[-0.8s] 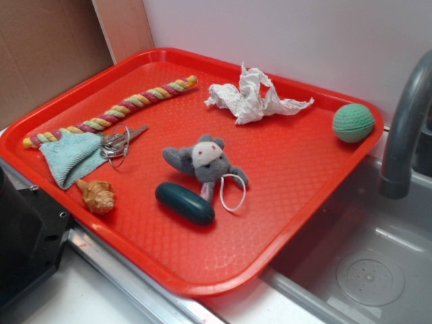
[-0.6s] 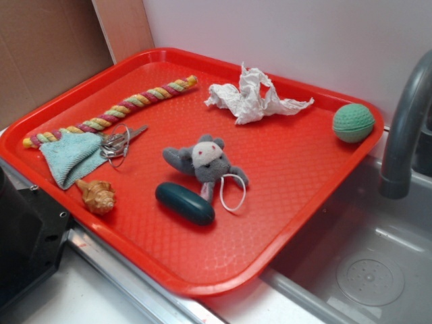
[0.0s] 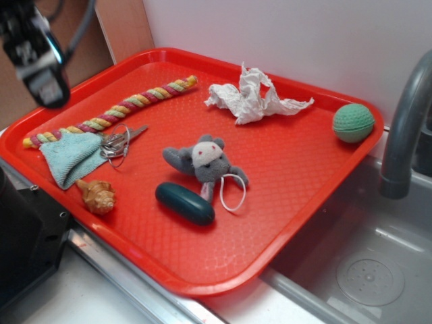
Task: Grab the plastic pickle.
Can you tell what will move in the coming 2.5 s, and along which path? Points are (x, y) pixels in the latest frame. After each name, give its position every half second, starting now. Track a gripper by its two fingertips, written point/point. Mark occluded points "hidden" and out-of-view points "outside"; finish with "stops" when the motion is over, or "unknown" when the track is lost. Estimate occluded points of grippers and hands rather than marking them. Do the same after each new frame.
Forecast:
dark green plastic pickle: (185, 203) (186, 204) (191, 199) (187, 179) (133, 107) (91, 32)
gray plush bunny: (205, 164) (204, 163) (203, 160) (206, 155) (217, 156) (217, 156)
black robot gripper: (54, 105)/(63, 78) (111, 180)/(132, 141) (152, 220)/(176, 180) (154, 201)/(170, 171) (104, 130)/(115, 104) (64, 56)/(74, 30)

